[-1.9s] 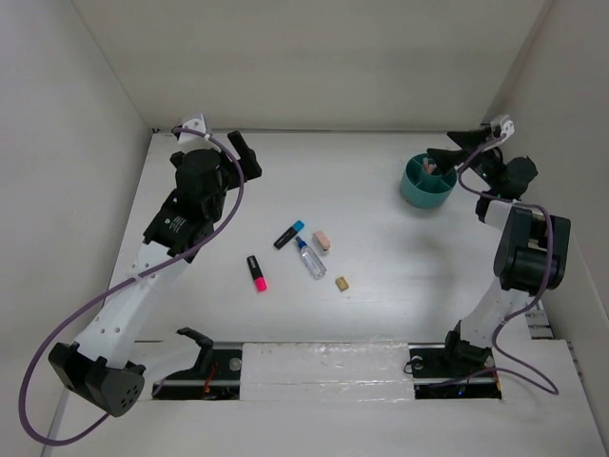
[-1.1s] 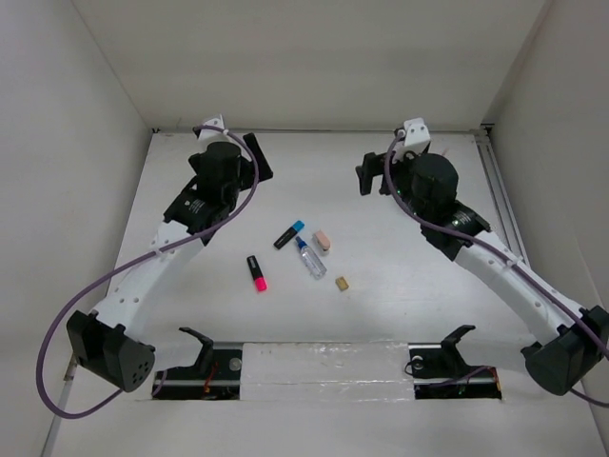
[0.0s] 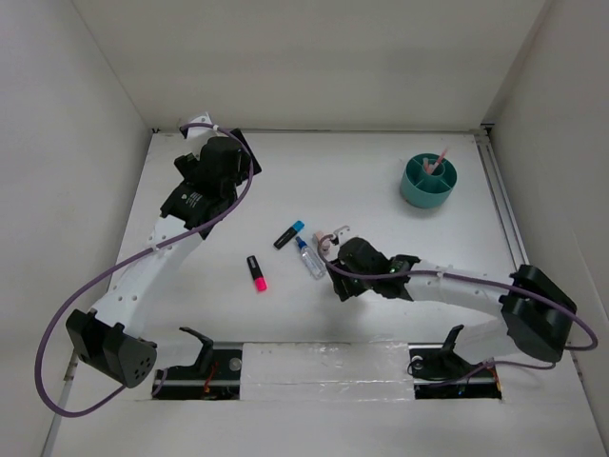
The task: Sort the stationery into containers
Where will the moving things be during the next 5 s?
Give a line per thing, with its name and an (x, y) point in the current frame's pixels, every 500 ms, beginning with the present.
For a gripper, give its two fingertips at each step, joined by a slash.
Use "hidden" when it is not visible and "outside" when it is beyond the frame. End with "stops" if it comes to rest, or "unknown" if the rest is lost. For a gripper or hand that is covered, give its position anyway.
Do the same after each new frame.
small yellow eraser: hidden hidden hidden hidden hidden hidden hidden (442, 137) (442, 141) (439, 149) (436, 150)
robot's right gripper: (336, 289)/(353, 279) (333, 289)/(348, 280) (334, 283)/(342, 278) (341, 269)/(346, 267) (410, 158)/(416, 158) (428, 120)/(434, 120) (427, 123)/(432, 122) (437, 128)/(442, 127) (440, 130)/(445, 129) (435, 143)/(440, 142) (433, 143)/(438, 142)

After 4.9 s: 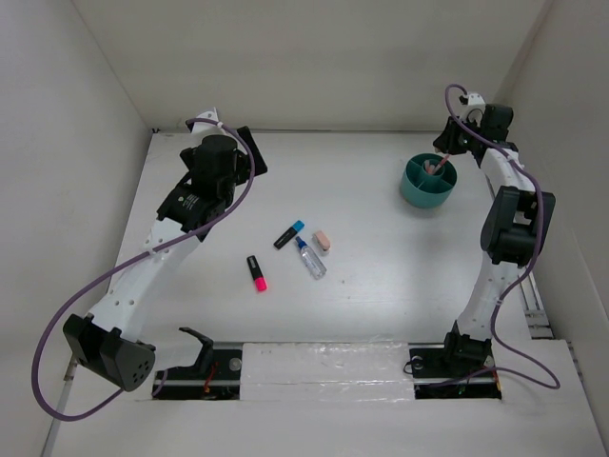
small yellow eraser: (437, 149) (433, 155) (431, 161) hidden hidden hidden hidden hidden hidden hidden hidden
robot's left gripper: (219, 167)/(256, 154) (220, 167)/(257, 154) (220, 167)/(257, 154) (220, 167)/(257, 154) (220, 167)/(257, 154) (217, 167)/(255, 154) (211, 173)/(248, 158) stops
robot's right gripper: (434, 143)/(439, 142) (429, 149)/(434, 148) (427, 154)/(431, 153) (422, 155)/(431, 153) (420, 145)/(436, 140) (407, 124)/(433, 119) (323, 198)/(346, 184) (314, 231)/(328, 222) (316, 238)/(328, 230) (321, 248)/(331, 241) (315, 241)/(331, 231)

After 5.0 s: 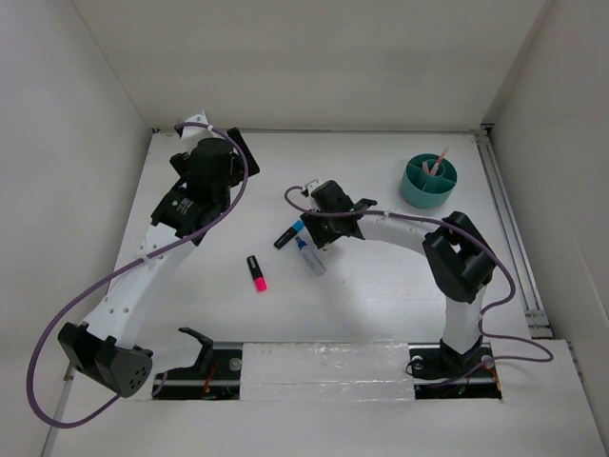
pink mini stapler: (322, 242) (322, 242) (323, 241) (325, 241) (337, 229) (399, 183) (463, 143) (466, 158) (460, 161) (454, 164) (450, 166)
robot's right gripper: (315, 241)/(330, 231) (314, 237)/(326, 229) (315, 239)/(324, 232) (317, 241)/(324, 235) (321, 239)/(328, 233) (412, 130)/(421, 128) (461, 125)/(470, 126) (465, 144)/(474, 145) (460, 151)/(469, 152) (451, 156)/(459, 157) (450, 154)/(458, 155)

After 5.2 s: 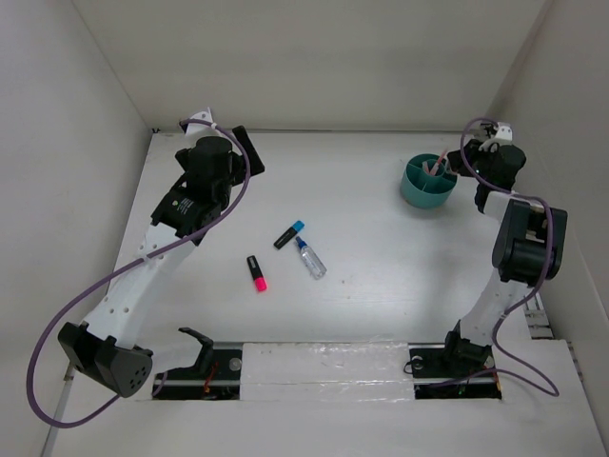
robot's left gripper: (216, 166)/(253, 153) (217, 166)/(255, 152) (217, 165)/(255, 152) (218, 165)/(256, 152) (218, 165)/(256, 152) (215, 165)/(253, 151) (208, 168)/(245, 151) (189, 177)/(224, 154) stops
robot's right gripper: (449, 153)/(457, 154) (450, 152)/(458, 153) (449, 149)/(457, 150) (446, 151)/(457, 151) (443, 150)/(463, 152) (422, 123)/(451, 125) (317, 191)/(348, 178) (298, 227)/(315, 215) (295, 249)/(310, 237) (297, 254)/(307, 245) (300, 248)/(306, 242)

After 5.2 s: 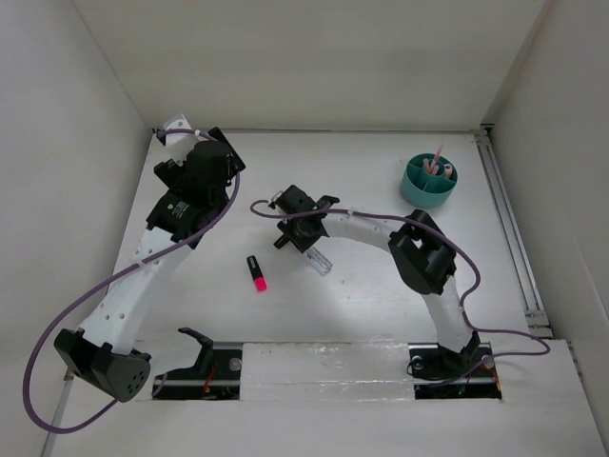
clear bottle with blue cap: (314, 256) (315, 256) (352, 211) (402, 175) (437, 160) (445, 163) (446, 170) (444, 175) stops
robot's left gripper: (189, 175)/(225, 153) (188, 175)/(224, 153) (188, 175)/(224, 153) (190, 173)/(226, 151) (196, 170)/(232, 150) (200, 169)/(236, 150) (201, 169)/(238, 150) (202, 168)/(239, 150) (202, 169)/(239, 150) (204, 170)/(241, 152) (193, 181)/(227, 159)
robot's right gripper: (301, 248)/(307, 242) (302, 248)/(306, 243) (314, 236)/(319, 232) (392, 153)/(399, 151) (440, 139)/(447, 137) (449, 145)/(456, 145) (448, 153)/(455, 153) (450, 156)/(456, 156) (440, 157)/(463, 156) (407, 105)/(439, 108) (318, 180)/(350, 183)

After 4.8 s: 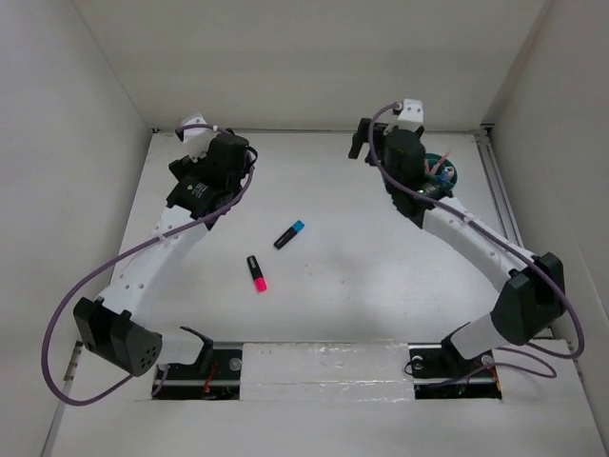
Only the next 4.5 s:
black highlighter with blue cap: (288, 234) (288, 234) (288, 234) (289, 235) (290, 235) (302, 227) (325, 210) (377, 166) (416, 156) (417, 161)
robot's left gripper: (199, 179)/(233, 159) (181, 178)/(215, 153) (181, 174)/(216, 150) (184, 173)/(220, 150) (184, 171)/(220, 148) (183, 171)/(219, 148) (184, 170)/(220, 147) (187, 170)/(223, 148) (189, 170)/(226, 148) (193, 170)/(229, 149)
robot's right gripper: (354, 135)/(388, 139) (289, 199)/(320, 206) (292, 215)/(318, 229) (290, 223)/(312, 236) (293, 227)/(305, 234) (294, 225)/(301, 229) (320, 201)/(327, 200) (380, 152)/(389, 150) (418, 144)/(427, 143) (422, 152)/(431, 151)

